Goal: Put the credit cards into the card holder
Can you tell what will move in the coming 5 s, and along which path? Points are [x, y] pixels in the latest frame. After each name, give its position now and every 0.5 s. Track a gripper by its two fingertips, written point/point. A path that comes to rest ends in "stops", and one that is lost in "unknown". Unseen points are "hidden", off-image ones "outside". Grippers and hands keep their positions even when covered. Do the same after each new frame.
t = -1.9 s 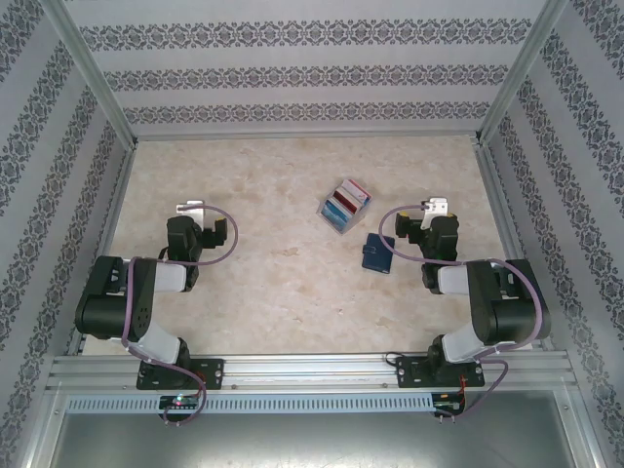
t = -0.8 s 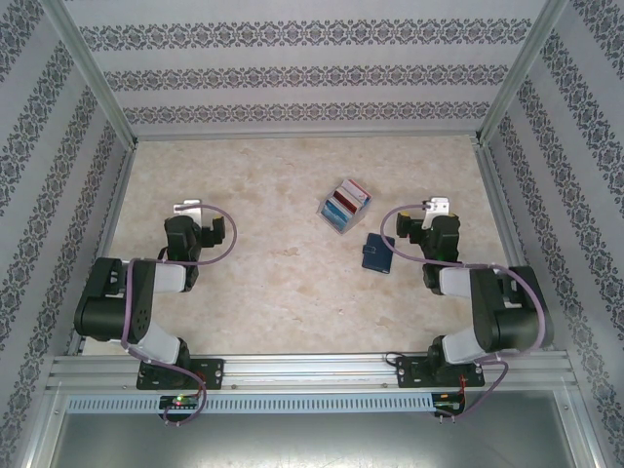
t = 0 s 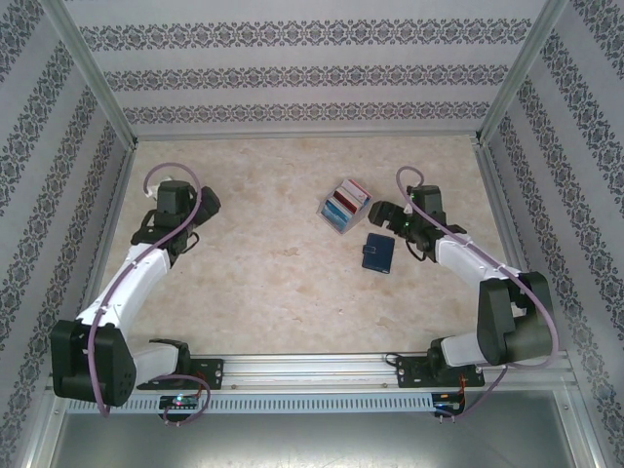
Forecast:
navy blue card holder wallet: [377, 254] [377, 254] [377, 254] [342, 260] [314, 263] [299, 261] [295, 259] [289, 261] [287, 264] [289, 267] [287, 275]
robot's left gripper: [179, 217]/[208, 198] [233, 242]/[261, 229] [247, 242]/[271, 231] [261, 245]/[282, 235] [274, 248]/[290, 236] [286, 251]/[297, 242] [290, 246]/[292, 244] [280, 255]/[282, 254] [274, 258]/[281, 251] [258, 260]/[275, 243] [264, 270]/[277, 261]
robot's right gripper: [376, 212]/[403, 224] [369, 251]/[401, 260] [365, 258]/[390, 263] [352, 260]/[372, 262] [308, 281]/[323, 275] [294, 277]/[307, 269] [291, 272]/[307, 261] [284, 286]/[299, 264] [288, 271]/[291, 268] [290, 277]/[298, 277] [297, 283]/[307, 282]

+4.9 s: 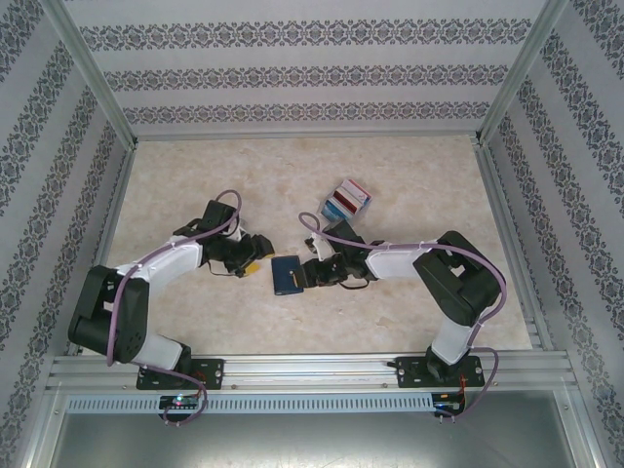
navy blue card holder wallet: [287, 275] [288, 274] [290, 273] [292, 271] [294, 269] [294, 270] [294, 274] [296, 274] [300, 272] [303, 271] [298, 274]
robot's left gripper: [260, 266]/[274, 255] [273, 278]/[282, 272] [281, 272]/[282, 272] [285, 266]/[286, 266] [287, 265]/[287, 265] [274, 278]/[291, 268] [277, 279]/[295, 268] [283, 276]/[300, 265] [292, 266]/[296, 263] [289, 267]/[292, 265] [276, 278]/[284, 275]
robot's right gripper: [296, 282]/[306, 281] [295, 280]/[303, 279] [299, 278]/[310, 276] [292, 266]/[305, 262] [303, 262]/[304, 262] [322, 269]/[323, 269] [305, 261]/[305, 261] [303, 260]/[303, 260] [319, 258]/[319, 258] [338, 262]/[339, 262] [344, 270]/[356, 269]

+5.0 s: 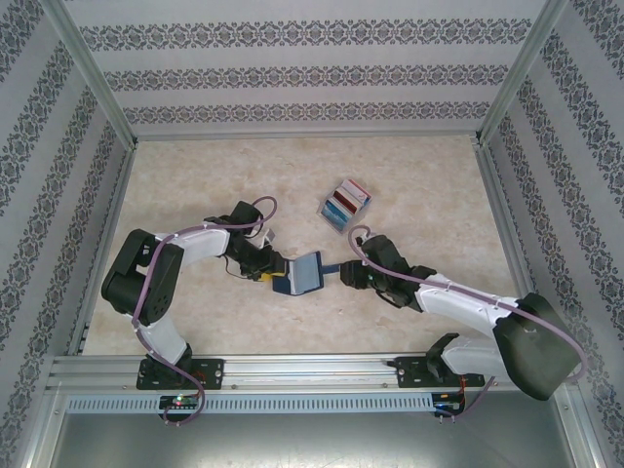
robot's left gripper: [276, 278]/[284, 274] [277, 279]/[281, 277] [278, 278]/[281, 277] [278, 281]/[279, 281] [277, 281]/[278, 281] [278, 281]/[279, 281] [278, 281]/[279, 280] [280, 281]/[280, 280] [277, 280]/[285, 277] [270, 275]/[286, 266] [271, 273]/[287, 262]
robot's right gripper: [344, 270]/[356, 270] [321, 259]/[341, 253] [298, 276]/[314, 271] [309, 270]/[319, 270] [308, 277]/[317, 277] [309, 281]/[314, 282] [306, 286]/[315, 286] [301, 285]/[312, 285] [297, 283]/[309, 285] [293, 283]/[307, 285] [285, 284]/[304, 285]

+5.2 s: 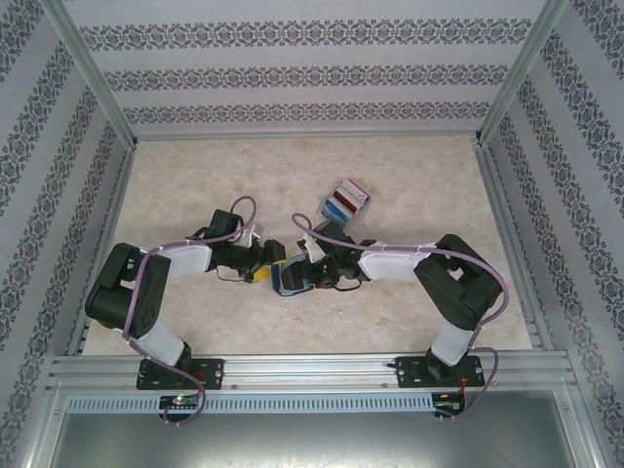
navy blue card holder wallet: [294, 276] [292, 276] [292, 271] [308, 277] [310, 277] [307, 277] stops
white patterned credit card: [355, 192] [355, 192] [355, 192] [355, 192] [355, 192] hidden hidden hidden hidden [344, 200] [344, 200]
robot's left gripper: [271, 272]/[288, 260] [270, 271]/[279, 264] [275, 265]/[276, 264] [291, 269]/[300, 265] [286, 267]/[298, 263] [284, 267]/[288, 266] stops
robot's right gripper: [283, 286]/[304, 286] [282, 288]/[304, 286] [308, 287]/[332, 285] [335, 259]/[359, 260] [323, 265]/[343, 264] [344, 231]/[366, 232] [348, 197]/[368, 194] [353, 192]/[374, 186] [339, 197]/[355, 195] [337, 199]/[349, 198] [340, 199]/[345, 199]

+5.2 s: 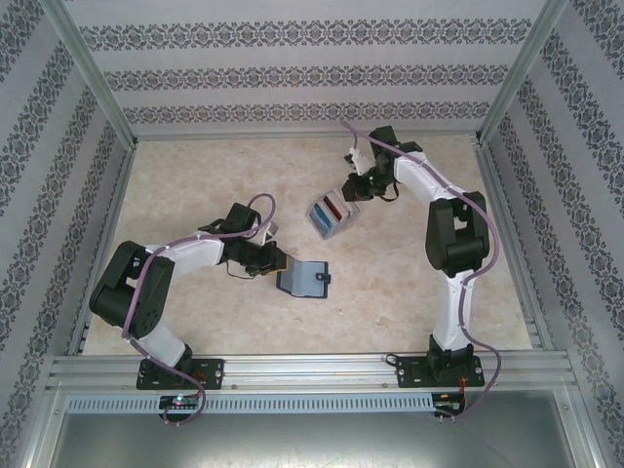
white patterned credit card: [343, 201] [346, 197] [345, 198] [347, 198] [352, 201] [336, 242] [320, 284] [315, 284] [313, 287] [312, 282] [312, 278]
robot's left gripper: [285, 269]/[288, 268] [285, 269]/[288, 268] [285, 271]/[288, 270] [285, 271]/[288, 270] [286, 271]/[288, 270] [279, 275]/[291, 270] [278, 275]/[289, 271] [278, 275]/[278, 274] [278, 277]/[278, 277] [269, 274]/[280, 271] [271, 273]/[271, 273]
robot's right gripper: [344, 199]/[346, 199] [350, 195]/[351, 195] [349, 197]/[352, 196] [351, 197]/[351, 197] [359, 199]/[360, 199] [361, 214]/[361, 214] [329, 277]/[330, 277] [325, 279]/[325, 279] [326, 282]/[326, 282] [324, 276]/[325, 276] [323, 272]/[323, 272]

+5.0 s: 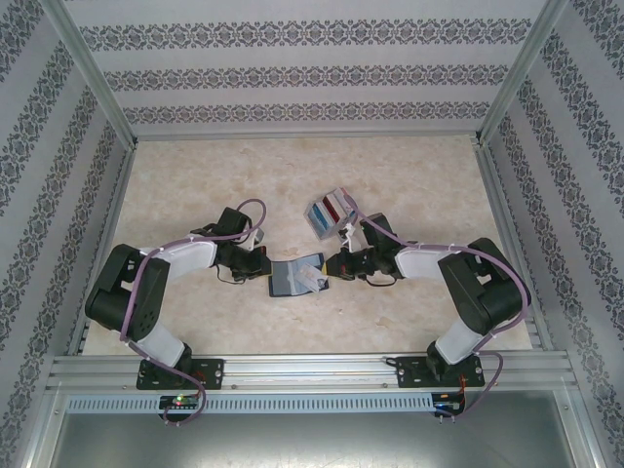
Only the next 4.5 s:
white patterned credit card: [312, 278] [307, 276] [301, 275] [298, 275] [296, 276] [292, 276] stops
robot's right gripper: [323, 272]/[323, 272] [317, 270]/[317, 270] [317, 269]/[317, 269] [309, 272]/[311, 272] [310, 276]/[310, 276] [304, 276]/[305, 276] [298, 279]/[302, 280] [301, 278]/[302, 278] [303, 278]/[304, 278] [298, 280]/[304, 282]

